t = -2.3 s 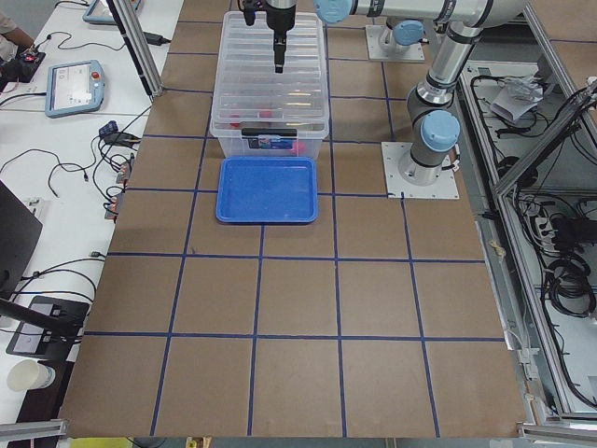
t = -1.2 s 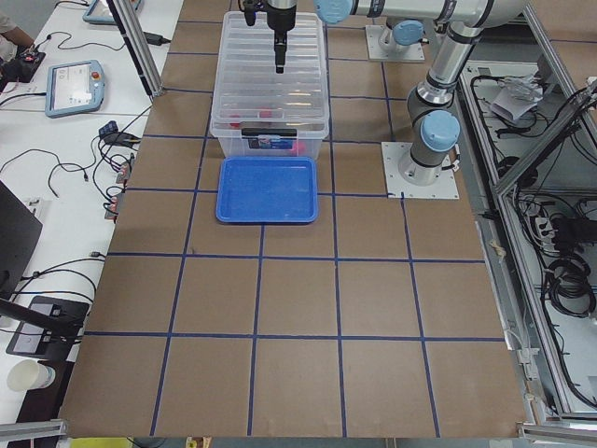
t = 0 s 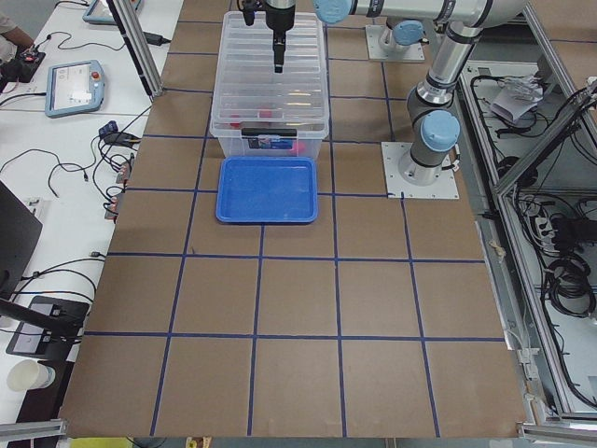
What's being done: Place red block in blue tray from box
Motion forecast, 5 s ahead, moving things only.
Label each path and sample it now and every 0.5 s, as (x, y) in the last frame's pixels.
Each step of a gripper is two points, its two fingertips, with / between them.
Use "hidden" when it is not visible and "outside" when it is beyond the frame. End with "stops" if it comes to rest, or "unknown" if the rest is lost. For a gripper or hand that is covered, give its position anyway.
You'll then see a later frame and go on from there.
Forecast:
clear plastic box lid: (271, 63) (271, 63) (271, 63) (271, 63) (271, 59) (271, 54) (271, 52) (271, 50) (272, 45) (272, 41) (272, 35)
robot's right gripper: outside (269, 1)/outside (267, 13)/(268, 0) (267, 19)/(269, 7) (266, 19)/(267, 6) (265, 13)/(267, 0) (265, 10)/outside (265, 9)/outside (266, 5)/outside (268, 1)/outside outside

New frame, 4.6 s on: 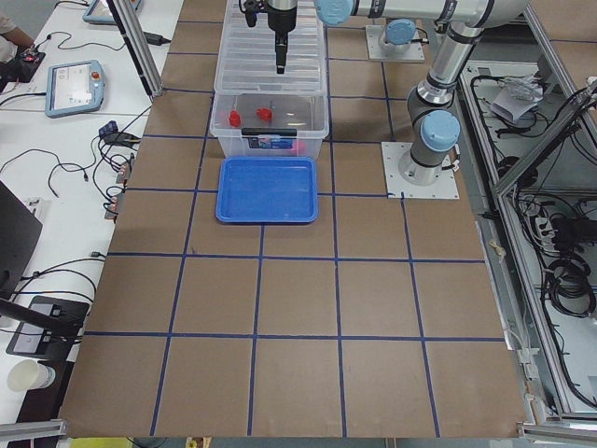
robot's left gripper: (280, 74)/(280, 56) (280, 74)/(280, 56) (280, 74)/(280, 56) (281, 74)/(281, 55) (272, 84)/(272, 65) (269, 116)/(267, 98) (268, 127)/(265, 110) (266, 135)/(264, 118) (264, 141)/(263, 124) (262, 145)/(262, 131) (263, 140)/(263, 133)
robot's right gripper: (268, 0)/outside outside outside outside outside stops

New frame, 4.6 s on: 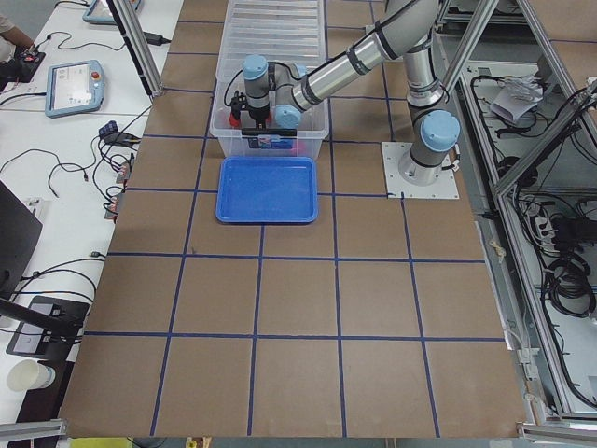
red block: (266, 140) (265, 128) (265, 116) (264, 114) (263, 125) (266, 156) (268, 187) (269, 191) stops
robot's left gripper: (263, 145)/(262, 131) (264, 139)/(263, 133) (263, 125)/(262, 118) (261, 110)/(260, 102) (261, 136)/(260, 128) (264, 180)/(264, 171) (267, 195)/(268, 187) (265, 183)/(267, 161) (262, 119)/(264, 97) (271, 74)/(275, 54) (274, 73)/(277, 53)

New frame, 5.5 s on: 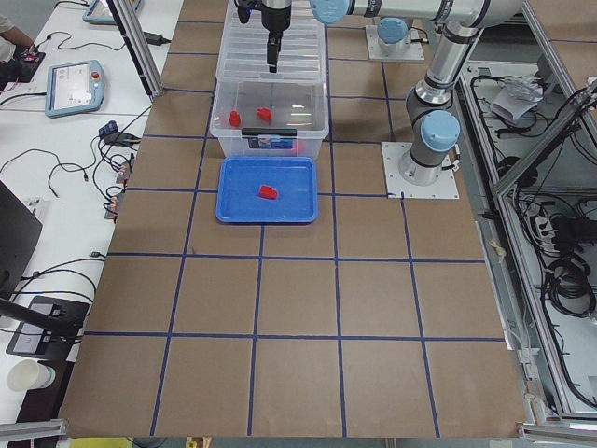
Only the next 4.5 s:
clear plastic box lid: (272, 32) (272, 33) (272, 34) (272, 40) (272, 50) (272, 61) (271, 65) stops
robot's right gripper: outside outside outside outside (274, 5)/outside (273, 14)/(279, 1) (273, 16)/(279, 4) (270, 12)/outside outside outside

